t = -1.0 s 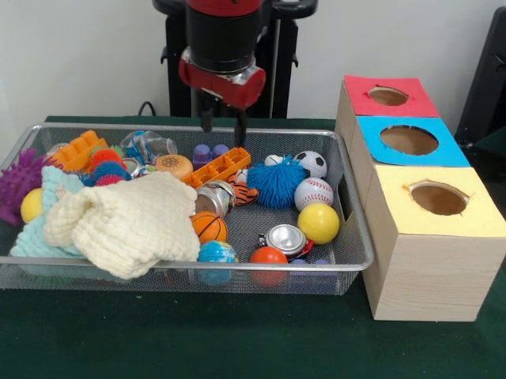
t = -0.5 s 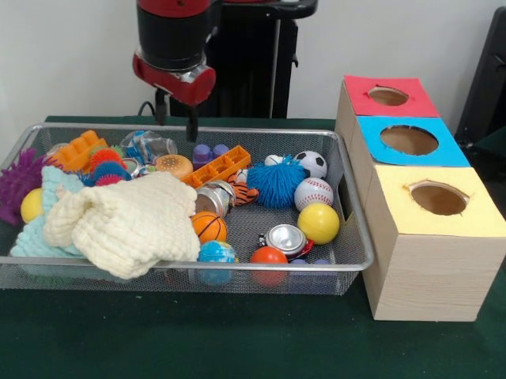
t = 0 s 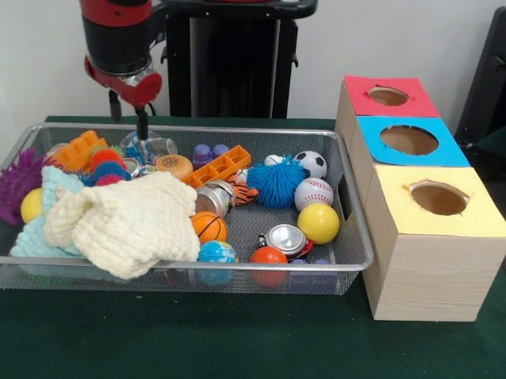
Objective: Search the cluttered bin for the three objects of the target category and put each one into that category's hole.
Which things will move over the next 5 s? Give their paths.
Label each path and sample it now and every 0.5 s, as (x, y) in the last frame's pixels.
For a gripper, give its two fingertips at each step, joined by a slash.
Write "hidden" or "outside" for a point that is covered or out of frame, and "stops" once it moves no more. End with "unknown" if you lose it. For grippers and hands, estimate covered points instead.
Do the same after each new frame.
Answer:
crushed clear plastic bottle: (147, 148) (147, 148) (147, 148) (148, 148) (150, 150) (157, 152) (165, 153) (179, 140) (215, 137) (255, 123) (290, 97)
toy hamburger: (173, 168) (173, 168) (173, 168) (173, 168) (177, 170) (180, 172) (185, 174) (185, 174) (180, 171) stops
purple building block: (210, 158) (210, 158) (210, 158) (210, 158) (214, 158) (215, 158) (213, 157) (219, 155) (243, 153) (252, 156) (252, 159)
long orange building block: (215, 171) (215, 171) (215, 171) (215, 171) (220, 170) stops
crushed silver can: (212, 201) (212, 201) (212, 201) (212, 201) (216, 202) (221, 204) (232, 209) stops
gripper: (133, 134)/(113, 121) (113, 151)/(95, 140) (134, 149)/(117, 138) (142, 148)/(125, 138) (153, 156)/(135, 146) (155, 156)/(145, 151) (164, 156)/(154, 151) (177, 140)/(167, 136) (206, 137)/(196, 133) (249, 131)/(240, 128) (288, 99)/(278, 97)

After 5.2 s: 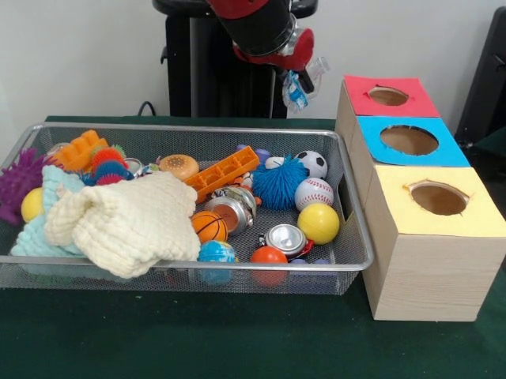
crushed clear plastic bottle: (303, 85) (318, 75) (351, 63) (401, 71) (424, 90) (425, 117) (405, 128) (406, 138) hidden hidden hidden
gripper: (299, 90)/(289, 88) (312, 82)/(301, 81) (344, 71)/(333, 70) (404, 75)/(391, 74) (424, 111)/(412, 110) (419, 124)/(408, 122) (413, 124)/(397, 122) (412, 129)/(386, 125) (409, 129)/(383, 125) (392, 122)/(365, 120) (346, 146)/(316, 145)

